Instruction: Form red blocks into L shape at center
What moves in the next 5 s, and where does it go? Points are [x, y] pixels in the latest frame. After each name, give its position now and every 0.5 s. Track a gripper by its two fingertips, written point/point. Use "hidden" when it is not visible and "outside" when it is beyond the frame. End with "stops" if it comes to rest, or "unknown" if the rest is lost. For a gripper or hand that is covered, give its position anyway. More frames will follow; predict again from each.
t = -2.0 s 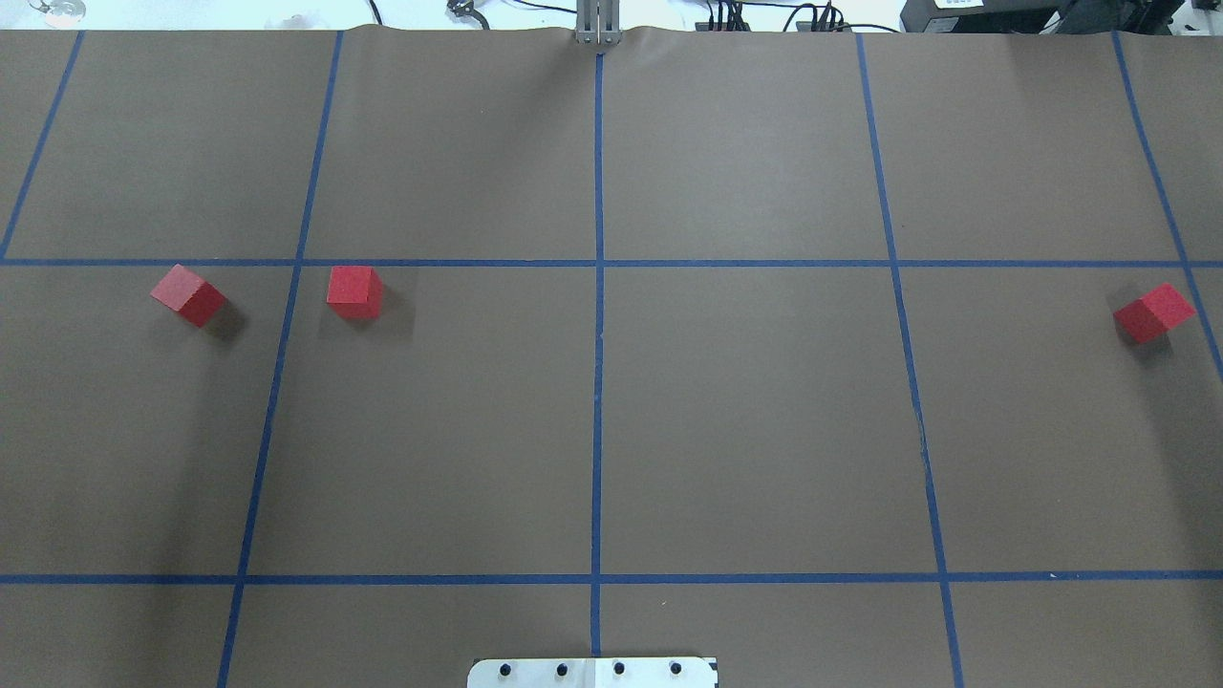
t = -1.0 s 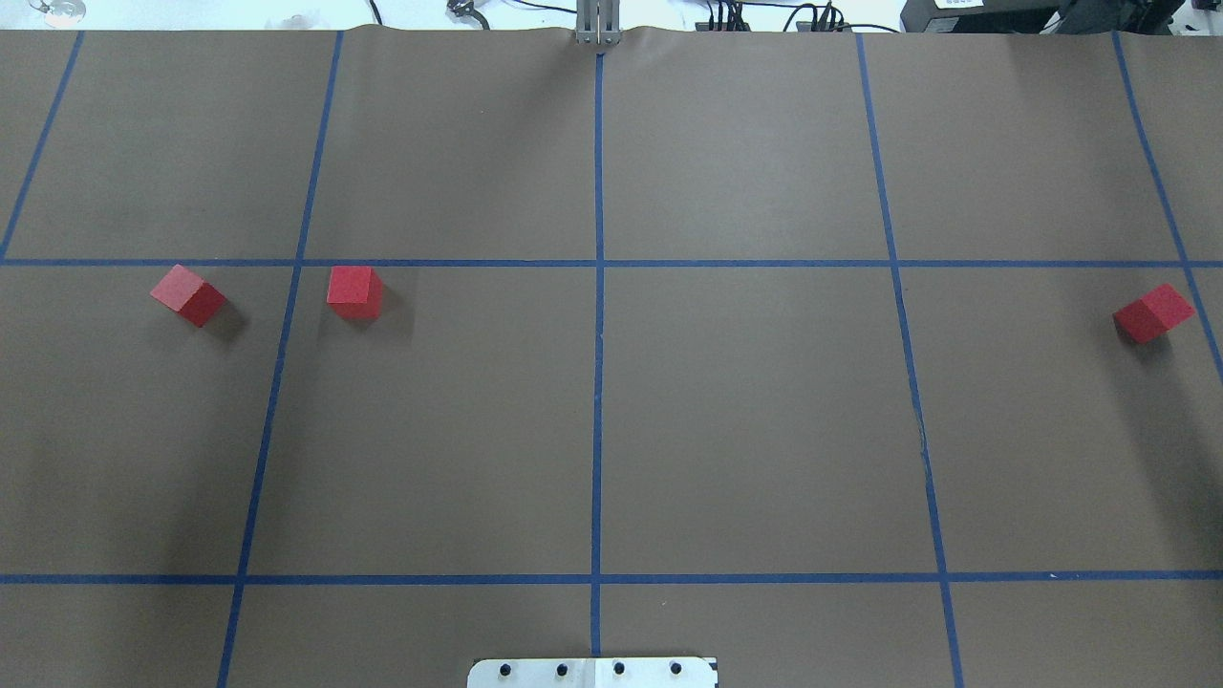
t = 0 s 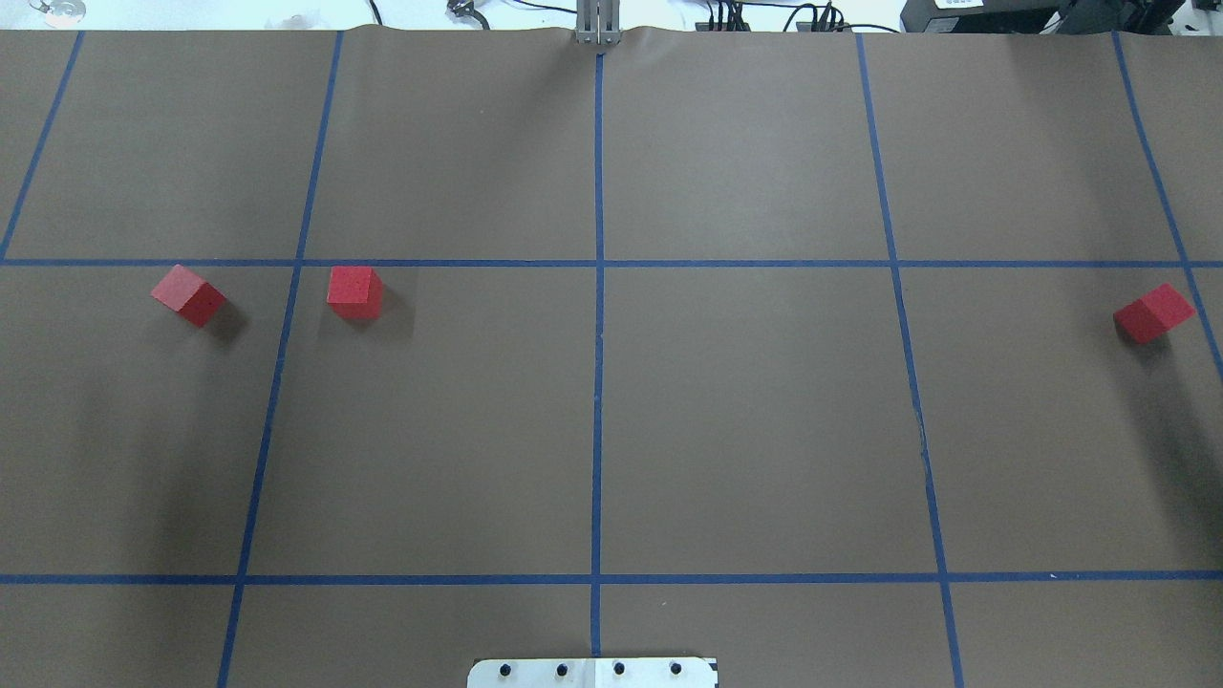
red cube: [1152, 313] [1152, 313] [1152, 313] [1147, 309] [1143, 304] [1083, 264] [928, 273] [734, 329] [613, 390] [598, 407] [599, 415]
robot's right gripper: outside [1182, 294]/outside [1141, 303]/[1194, 279] [1122, 304]/[1172, 282] [1121, 295]/[1152, 280] [1058, 247]/[1095, 239] [828, 265]/[870, 269] [657, 336]/[700, 341] [577, 372]/[619, 376] [575, 397]/[616, 400] [576, 405]/[621, 407]

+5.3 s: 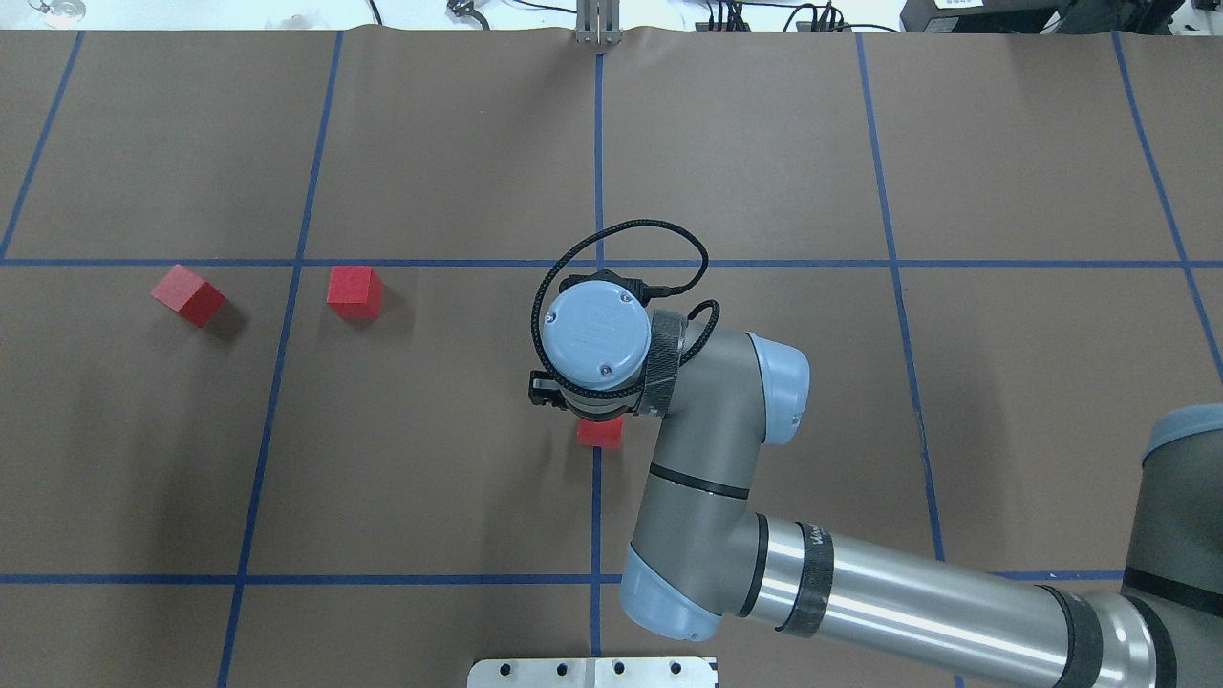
red cube: [354, 292] [354, 292] [354, 292] [354, 292] [354, 292] [354, 292] [354, 292] [354, 292] [363, 291] [410, 268] [480, 280]
robot's left gripper: outside outside [5, 171]/[63, 196] [219, 233]/[279, 246] [292, 260]/[355, 273] [310, 272]/[373, 282] [321, 287]/[387, 292] [332, 297]/[387, 300] [344, 297]/[382, 299] [395, 274]/[435, 276] [491, 291]/[532, 293]
robot's right gripper: [561, 401]/[632, 406] [600, 326]/[675, 335] [799, 212]/[876, 212] [1035, 195]/[1109, 181] [1125, 213]/[1200, 195] [1128, 215]/[1203, 198] [1127, 214]/[1202, 197] [1127, 214]/[1202, 197] [1127, 213]/[1202, 196] [1139, 229]/[1215, 213] [1154, 231]/outside

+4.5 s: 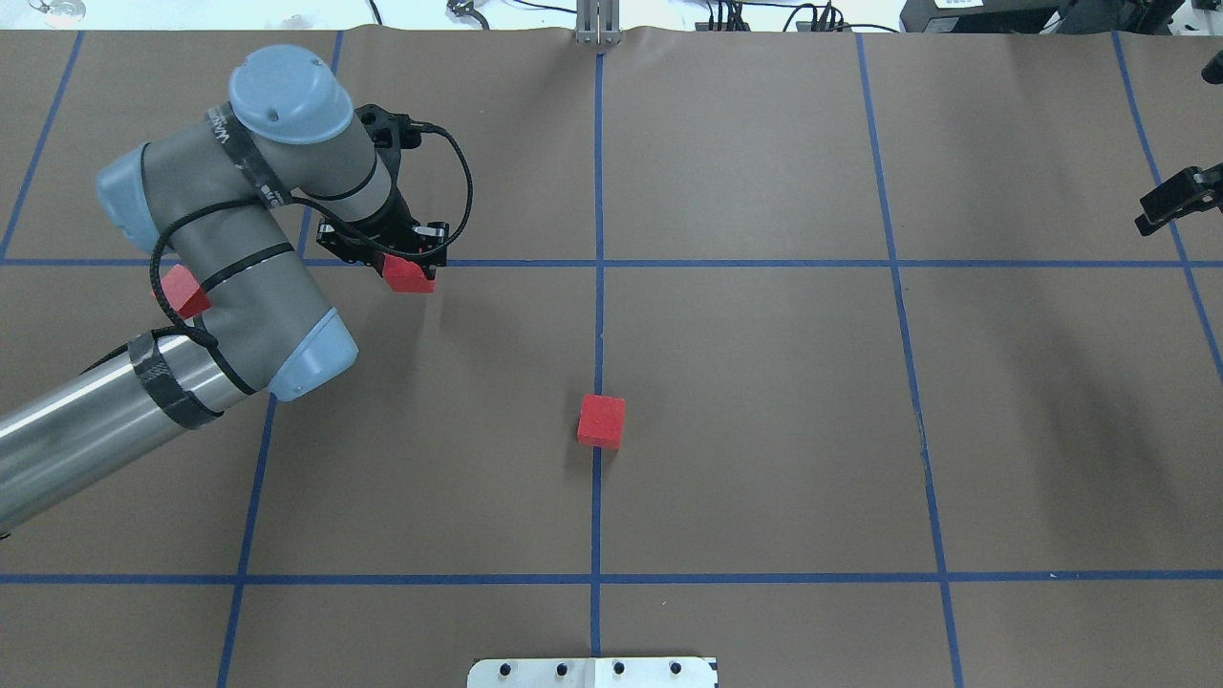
red cube: [407, 268] [477, 280] [549, 314] [600, 343] [598, 355] [600, 359] [601, 363] [603, 367] stops
robot's left gripper: [392, 274]/[432, 276] [486, 290]/[527, 292] [570, 324]/[610, 327] [585, 347]/[625, 351] [582, 355]/[622, 361] [582, 362]/[623, 368] [586, 365]/[627, 371] [587, 373]/[627, 379] stops

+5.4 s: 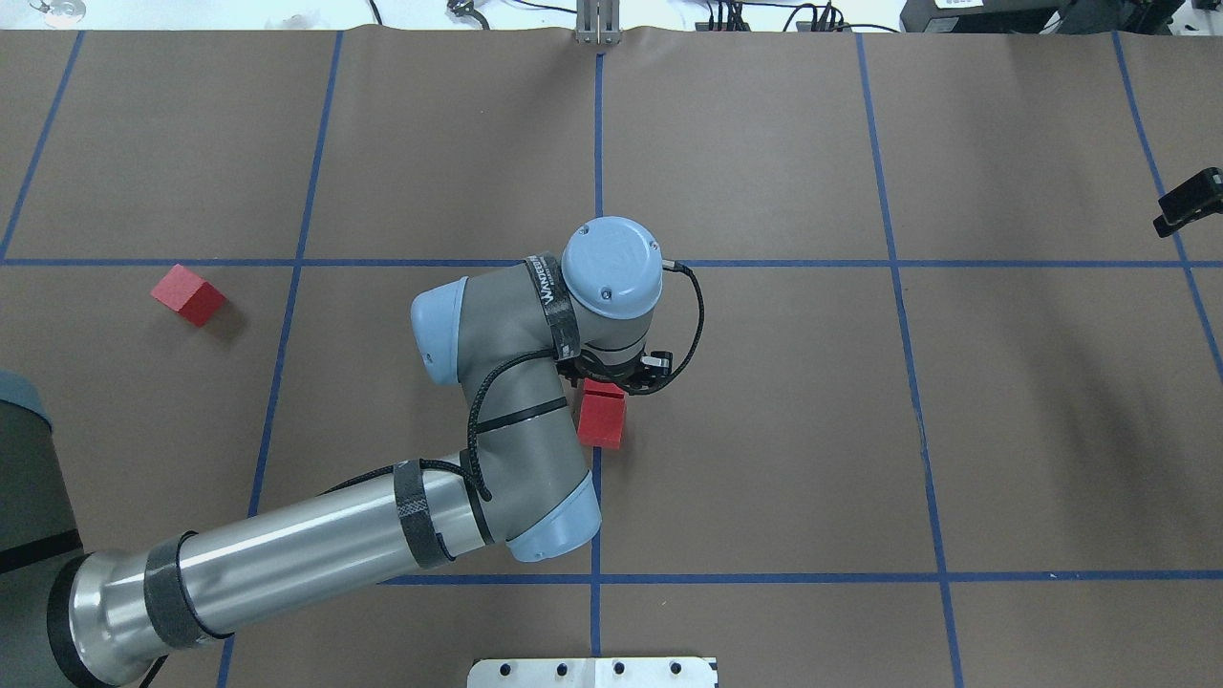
red cube: [187, 294] [187, 294] [187, 294] [187, 294] [187, 294] [187, 294] [189, 295] [194, 298] [210, 298] [253, 257] [306, 233]
robot's left gripper: [581, 380]/[631, 388] [575, 376]/[646, 386] [478, 335]/[549, 353] [233, 268]/[292, 307] [130, 255]/[172, 296] [133, 263]/[184, 299] [151, 278]/[202, 311] [167, 288]/[215, 319] [191, 302]/[218, 320] [247, 251]/[273, 272] [308, 222]/[328, 248]

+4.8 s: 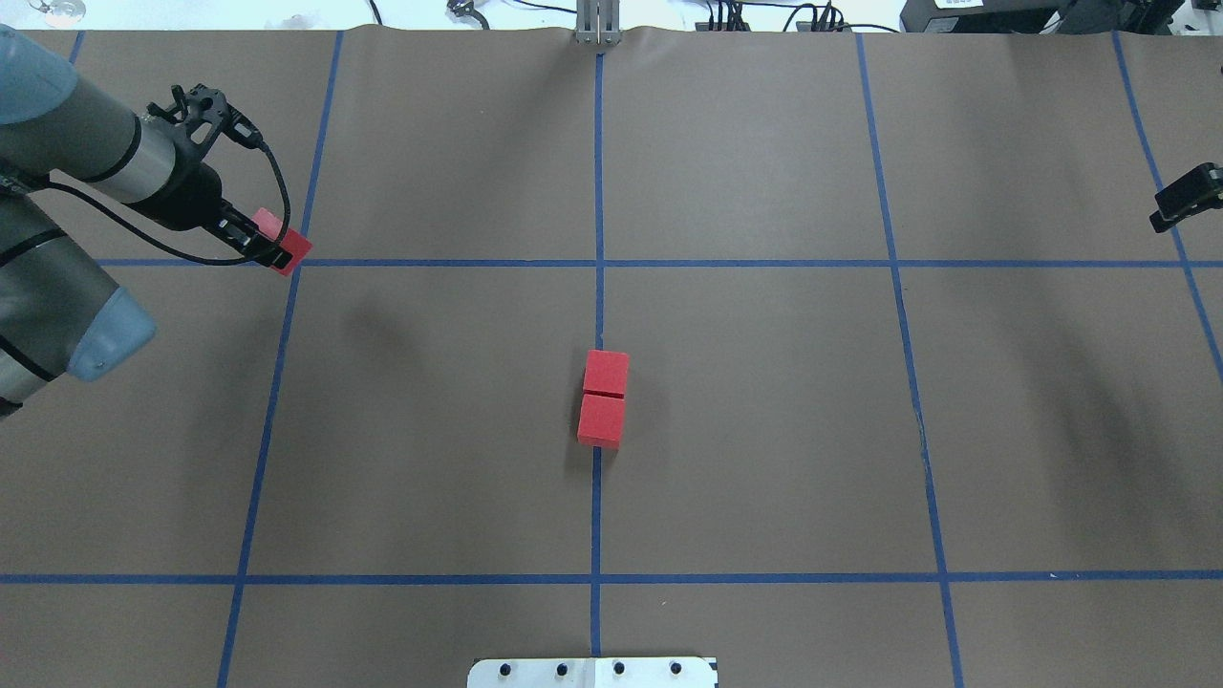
red cube: [277, 241] [335, 225] [407, 260] [479, 300] [531, 329] [549, 345] [551, 363] [554, 374] stops
robot's left gripper: [281, 234]/[306, 257] [326, 218]/[344, 246] [402, 258]/[418, 291] [474, 297]/[483, 334] [533, 309]/[534, 348] [548, 331]/[543, 369] [549, 349]/[545, 388] [551, 360]/[549, 399] stops

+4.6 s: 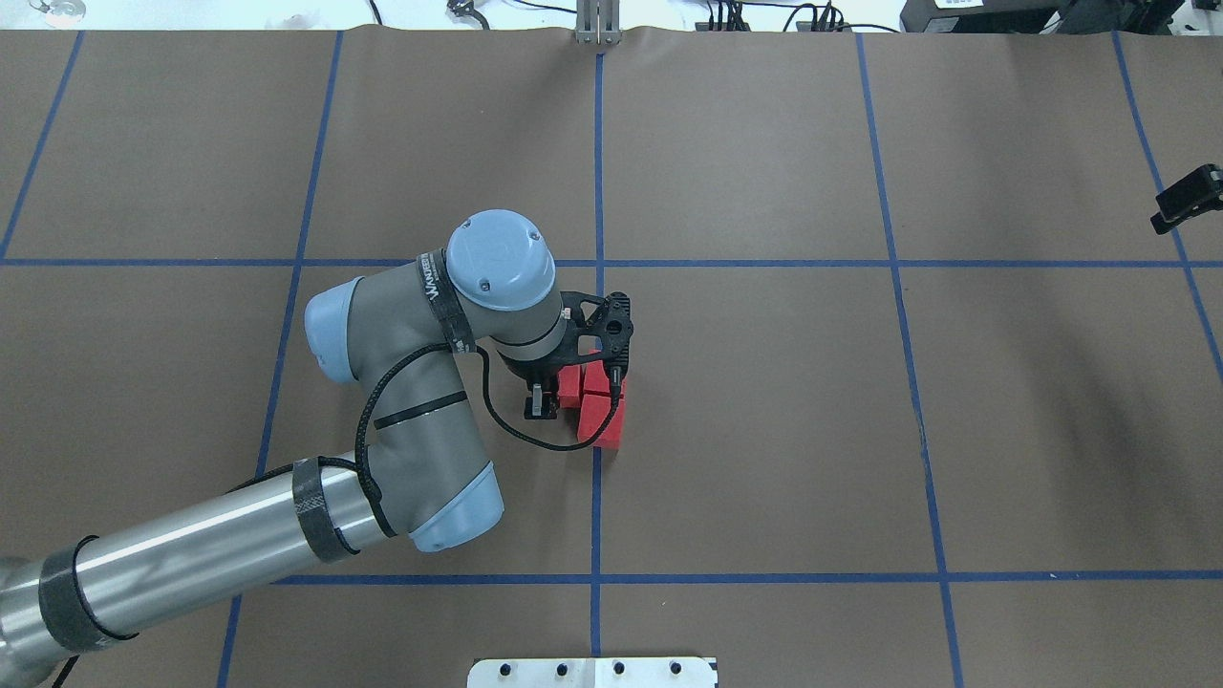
robot's left gripper: [557, 365]/[554, 403] [556, 362]/[553, 401] [556, 360]/[553, 399] [556, 360]/[554, 399] [560, 367]/[559, 406] [565, 350]/[563, 403] [567, 336]/[563, 404] [542, 329]/[538, 401] [388, 248]/[395, 320] outside outside
robot's right gripper: [1154, 227]/outside [1154, 227]/outside [1154, 227]/outside [1154, 227]/outside [1154, 228]/outside [1154, 228]/outside [1154, 228]/outside [1154, 227]/outside [1156, 230]/outside [1166, 232]/outside [1216, 232]/outside

